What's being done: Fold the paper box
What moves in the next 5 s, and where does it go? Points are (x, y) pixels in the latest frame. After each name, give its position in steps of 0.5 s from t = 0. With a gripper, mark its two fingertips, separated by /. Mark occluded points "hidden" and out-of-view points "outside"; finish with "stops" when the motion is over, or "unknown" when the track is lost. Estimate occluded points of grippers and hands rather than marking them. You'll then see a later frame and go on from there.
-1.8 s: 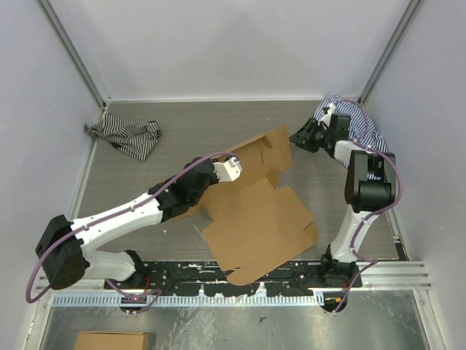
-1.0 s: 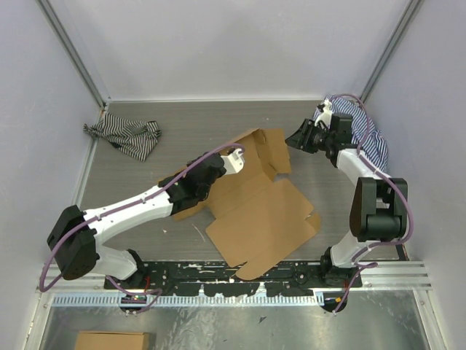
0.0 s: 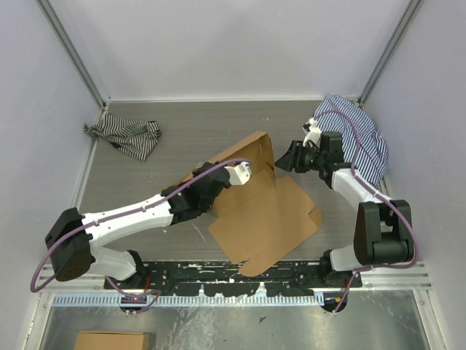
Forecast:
brown cardboard box: (253, 204) (254, 204) (257, 205) (258, 205) (258, 203) (258, 201) (258, 202) (258, 203) (259, 202) (260, 196) (260, 195)
robot's left gripper: (207, 163)/(207, 163) (210, 166)/(210, 166) (212, 169)/(212, 169) (212, 169)/(212, 169) (214, 169)/(214, 169) (215, 169)/(215, 169) (216, 170)/(216, 170) (216, 170)/(216, 170) (217, 170)/(217, 170) stops
robot's right gripper: (275, 164)/(283, 164) (274, 164)/(283, 163) (275, 163)/(284, 161) (271, 166)/(279, 163) (267, 164)/(273, 161) (269, 162)/(280, 157) (272, 159)/(284, 150) (270, 163)/(280, 153) (269, 163)/(279, 153) (266, 153)/(275, 145) (266, 155)/(277, 147)

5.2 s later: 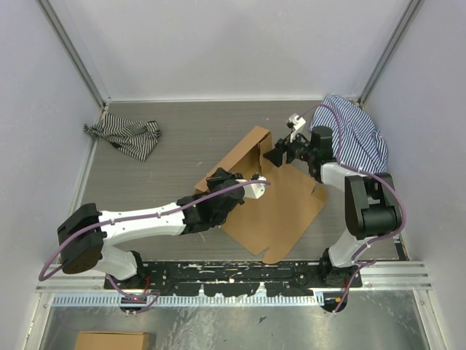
robot's right gripper: (264, 155)/(274, 146) (263, 148)/(265, 146) (261, 146)/(262, 145) (259, 147)/(262, 145) (256, 145)/(257, 145) (259, 146)/(259, 146) (260, 145)/(262, 143) (261, 144)/(264, 142) (259, 146)/(264, 143) (267, 137)/(276, 134) (276, 148)/(284, 146)

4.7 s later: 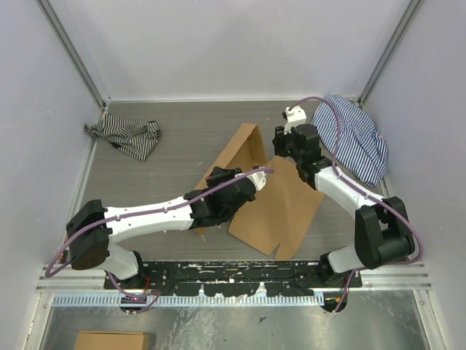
brown cardboard box: (259, 193) (255, 193) (253, 194) (251, 193) (236, 188) (239, 195) (238, 195) (236, 192) stops
robot's left gripper: (217, 168)/(217, 168) (212, 169)/(212, 169) (212, 168)/(212, 168) (212, 167)/(212, 167) (202, 159)/(220, 175) (199, 133)/(216, 138) (223, 149)/(238, 155) (222, 147)/(235, 151) (230, 145)/(243, 150) (214, 142)/(231, 147) (169, 155)/(188, 157)
robot's right gripper: (273, 141)/(282, 139) (269, 150)/(277, 147) (254, 153)/(261, 149) (253, 148)/(253, 148) (264, 149)/(264, 149) (277, 163)/(278, 163) (278, 165)/(278, 165) (276, 164)/(276, 164) stops

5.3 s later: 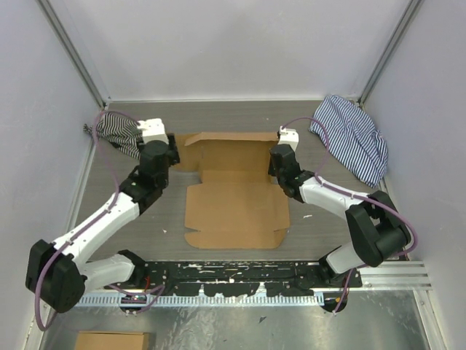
brown cardboard box: (233, 189) (232, 190) (232, 191) (231, 191) (230, 190) (229, 190) (247, 181) (251, 194) stops
robot's left gripper: (155, 147)/(172, 144) (174, 147)/(183, 145) (181, 150)/(189, 148) (194, 150)/(200, 148) (202, 146)/(208, 143) (195, 149)/(203, 145) (159, 158)/(172, 153) (152, 151)/(166, 146) (154, 154)/(165, 149) (167, 158)/(176, 154) (188, 163)/(196, 161)
robot's right gripper: (274, 162)/(274, 162) (272, 163)/(272, 163) (271, 163)/(271, 163) (270, 163)/(270, 163) (269, 165)/(270, 165) (270, 163)/(271, 163) (289, 159)/(290, 159) (290, 166)/(290, 166) (288, 165)/(288, 165) (286, 164)/(286, 164) (285, 163)/(285, 163)

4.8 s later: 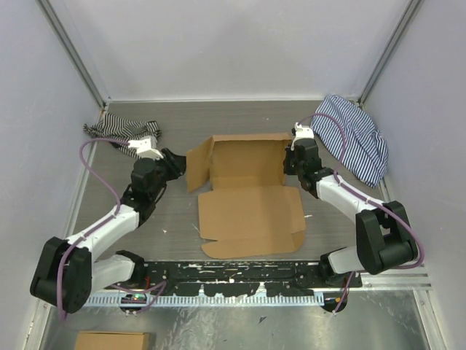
brown cardboard box: (249, 195) (251, 196) (251, 196) (245, 199) (241, 200) (237, 201) (237, 201) (235, 202) stops
robot's left gripper: (179, 159)/(187, 156) (197, 171)/(206, 171) (202, 176)/(213, 177) (198, 166)/(209, 168) (196, 164)/(206, 165) (201, 165)/(213, 166) (203, 166)/(210, 167) (202, 167)/(202, 167) (199, 169)/(202, 169) (190, 172)/(209, 172) (181, 175)/(206, 172)
robot's right gripper: (285, 163)/(285, 163) (285, 163)/(285, 163) (284, 163)/(284, 163) (279, 165)/(279, 165) (277, 172)/(277, 172) (276, 173)/(276, 173) (276, 174)/(276, 174) (274, 175)/(274, 175) (273, 175)/(273, 175) (269, 174)/(269, 174) (263, 161)/(272, 161)

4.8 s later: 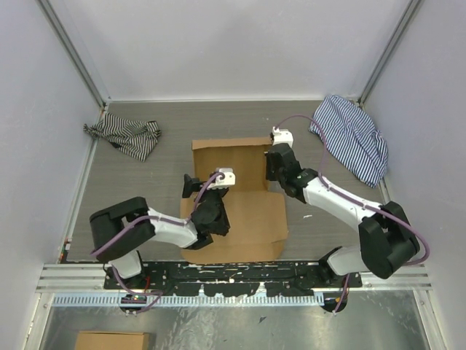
brown cardboard box: (232, 201) (232, 199) (232, 202) (232, 203) (232, 203) (232, 204) (218, 189) (200, 166) (207, 180) (200, 182) (200, 182)
robot's left gripper: (186, 175)/(210, 174) (166, 168)/(195, 167) (122, 167)/(147, 165) (126, 174)/(152, 175) (132, 179)/(159, 181) (127, 180)/(150, 182) (126, 180)/(148, 182) (127, 181)/(148, 182) (127, 181)/(149, 183) (127, 182)/(148, 184) (124, 182)/(144, 183)
robot's right gripper: (269, 168)/(270, 168) (256, 148)/(274, 147) (255, 139)/(272, 135) (227, 176)/(236, 159) (226, 172)/(231, 155) (221, 160)/(226, 148) (225, 137)/(226, 136) (265, 134)/(267, 133) (247, 196)/(258, 199) (244, 198)/(259, 196) (210, 231)/(220, 218)

